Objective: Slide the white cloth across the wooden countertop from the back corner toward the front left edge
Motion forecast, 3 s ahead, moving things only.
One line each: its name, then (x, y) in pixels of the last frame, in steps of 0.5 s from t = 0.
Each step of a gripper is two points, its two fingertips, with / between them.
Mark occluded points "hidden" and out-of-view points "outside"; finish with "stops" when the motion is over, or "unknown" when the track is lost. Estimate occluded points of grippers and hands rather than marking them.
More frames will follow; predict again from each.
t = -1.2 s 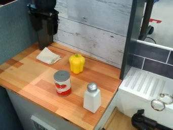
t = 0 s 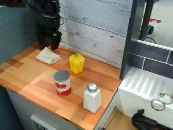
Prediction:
white cloth: (48, 56) (49, 57) (49, 59) (41, 66) (25, 76) (24, 76) (24, 76)
robot gripper: (42, 47)/(54, 50) (41, 52)/(52, 56) (42, 57)/(53, 61) (33, 64)/(45, 69) (17, 75)/(30, 79) (16, 75)/(29, 79) (15, 75)/(28, 79)

